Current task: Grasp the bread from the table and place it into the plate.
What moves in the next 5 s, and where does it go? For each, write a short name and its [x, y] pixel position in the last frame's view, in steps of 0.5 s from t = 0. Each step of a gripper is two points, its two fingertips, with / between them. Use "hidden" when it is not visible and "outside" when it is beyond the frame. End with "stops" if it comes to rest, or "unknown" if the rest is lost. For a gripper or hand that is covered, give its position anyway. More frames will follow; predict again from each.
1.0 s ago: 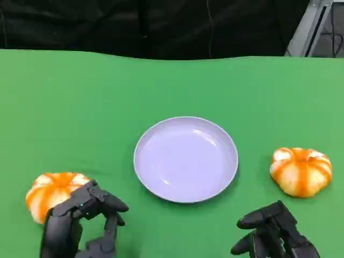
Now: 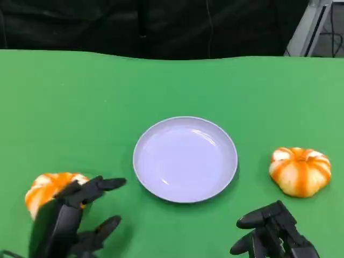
orange-striped bread bun: [59, 197] [59, 197] [59, 197] [60, 195] [78, 179] [100, 159] [122, 139] [167, 139] [186, 138] [184, 151] [185, 152]
left gripper: [119, 218]/[125, 181] [89, 222]/[90, 161] [73, 224]/[70, 170] [70, 216]/[74, 183] [86, 201]/[92, 171] [107, 184]/[113, 153] [127, 168]/[135, 135] [169, 166]/[180, 136] [187, 163]/[197, 134] [173, 174]/[194, 122] [160, 176]/[177, 126]

